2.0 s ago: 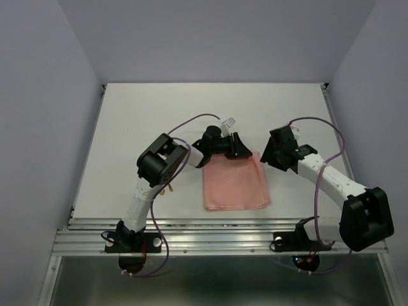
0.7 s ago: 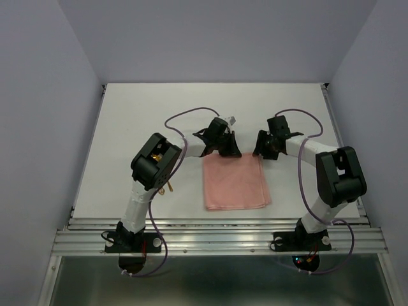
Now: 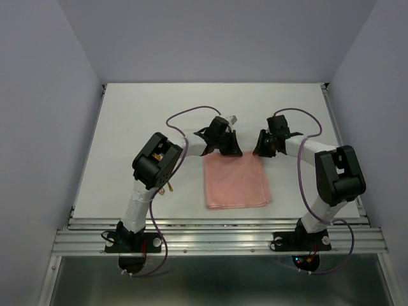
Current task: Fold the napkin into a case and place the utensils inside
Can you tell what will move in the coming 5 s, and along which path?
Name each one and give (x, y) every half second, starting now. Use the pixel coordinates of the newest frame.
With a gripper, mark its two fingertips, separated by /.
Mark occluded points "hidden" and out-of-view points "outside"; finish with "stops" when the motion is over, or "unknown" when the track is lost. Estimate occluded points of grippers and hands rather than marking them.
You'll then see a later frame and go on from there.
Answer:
pink napkin: (237, 180) (234, 181) (232, 181) (231, 180) (230, 179) (230, 179) (231, 180) (228, 179) (226, 178) stops
robot's left gripper: (242, 154)/(242, 154) (242, 154)/(242, 154) (241, 154)/(241, 154) (239, 151)/(239, 151) (237, 153)/(237, 153) (236, 155)/(236, 155) (237, 155)/(237, 155) (238, 155)/(238, 155) (237, 155)/(237, 155) (231, 156)/(231, 156) (225, 156)/(225, 156)
robot's right gripper: (254, 153)/(256, 154) (248, 152)/(248, 152) (236, 152)/(236, 152) (239, 153)/(239, 153) (239, 151)/(239, 151) (241, 153)/(241, 153) (241, 154)/(241, 154) (239, 150)/(239, 150) (238, 149)/(238, 149) stops

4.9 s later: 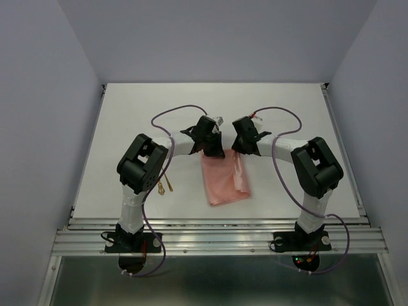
robot's left gripper: (224, 156)/(224, 156) (227, 155)/(227, 155) (228, 155)/(228, 155) (229, 155)/(229, 155) (228, 155)/(228, 155) (228, 155)/(228, 155) (228, 155)/(228, 155) (218, 162)/(218, 162) (228, 167)/(228, 167) (240, 176)/(240, 176) (239, 177)/(239, 177)

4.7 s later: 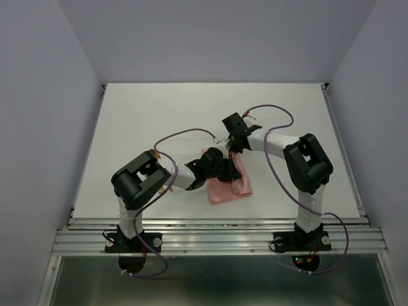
pink napkin: (226, 176) (226, 175) (226, 175) (226, 174) (226, 172) (225, 170) (223, 169) (222, 169) (222, 169) (219, 174) (217, 179)
robot's left gripper: (241, 175)/(241, 175) (239, 177)/(239, 177) (239, 177)/(239, 177) (239, 177)/(239, 177) (239, 177)/(239, 177) (237, 178)/(237, 178) (224, 155)/(233, 155) (227, 142)/(241, 141) (232, 142)/(241, 142) (237, 142)/(237, 142) (228, 149)/(228, 149)
robot's right gripper: (230, 148)/(230, 148) (230, 148)/(235, 151) (237, 149)/(249, 155) (245, 163)/(245, 163) (243, 176)/(243, 176) (240, 180)/(240, 180) (237, 179)/(237, 179) (237, 179)/(237, 179) (237, 179)/(237, 179) (239, 180)/(239, 180) (249, 180)/(250, 181)

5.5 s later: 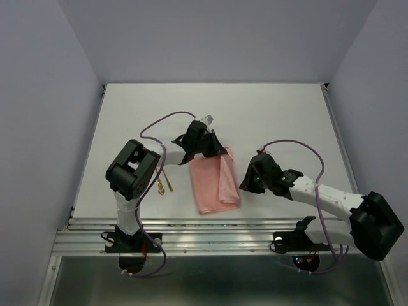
pink napkin: (214, 182) (210, 187) (207, 191) (207, 192) (207, 192) (207, 192) (206, 193) (206, 193) (212, 192) (221, 188) (226, 182)
robot's left gripper: (226, 152)/(226, 152) (222, 155)/(222, 155) (218, 159)/(218, 159) (218, 160)/(218, 160) (218, 162)/(218, 162) (218, 162)/(218, 162) (217, 163)/(217, 163) (219, 159)/(231, 156) (217, 153)/(218, 153) (203, 179)/(203, 179) (217, 166)/(217, 166)
robot's right gripper: (240, 186)/(243, 187) (230, 178)/(239, 180) (224, 180)/(235, 182) (213, 196)/(228, 193) (216, 199)/(229, 195) (212, 199)/(224, 195) (211, 202)/(224, 197) (243, 160)/(256, 164) (245, 161)/(257, 166) (239, 168)/(253, 172) (247, 163)/(260, 168)

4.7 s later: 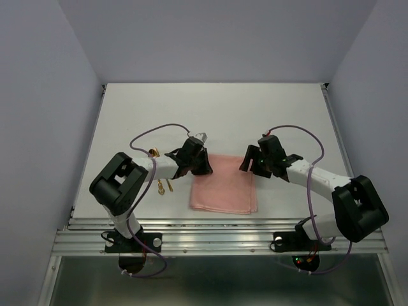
pink napkin: (224, 184) (228, 180) (228, 180) (231, 180) stops
robot's left gripper: (212, 171)/(212, 171) (213, 166)/(213, 166) (190, 189)/(190, 189) (198, 194)/(198, 194) (205, 182)/(205, 182) (239, 152)/(239, 152) (246, 154)/(246, 154) (248, 154)/(248, 154) (241, 154)/(241, 154) (244, 158)/(244, 158) (247, 158)/(247, 158)
robot's right gripper: (241, 167)/(255, 171) (249, 163)/(262, 167) (251, 160)/(264, 163) (255, 160)/(260, 161) (256, 159)/(256, 159) (255, 159)/(255, 159) (253, 160)/(253, 160) (250, 156)/(250, 156) (254, 157)/(254, 157) (255, 157)/(255, 157) (251, 158)/(251, 158)

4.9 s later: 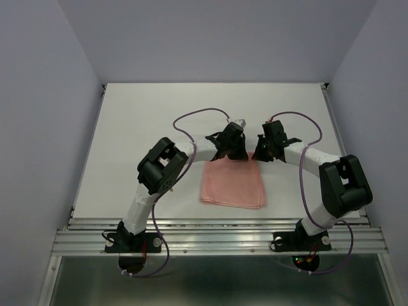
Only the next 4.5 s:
robot's left gripper: (247, 158)/(247, 158) (248, 157)/(248, 157) (239, 159)/(239, 159) (234, 156)/(234, 156) (235, 158)/(235, 158) (235, 158)/(235, 158) (233, 157)/(233, 157) (235, 143)/(243, 144) (243, 147)/(255, 150) (242, 150)/(253, 152)
robot's right gripper: (252, 158)/(252, 158) (246, 155)/(246, 155) (245, 154)/(245, 154) (246, 150)/(257, 153) (247, 150)/(258, 152) (250, 149)/(253, 149) (246, 147)/(261, 151) (267, 163)/(273, 166) (262, 179)/(263, 180) (260, 179)/(261, 180)

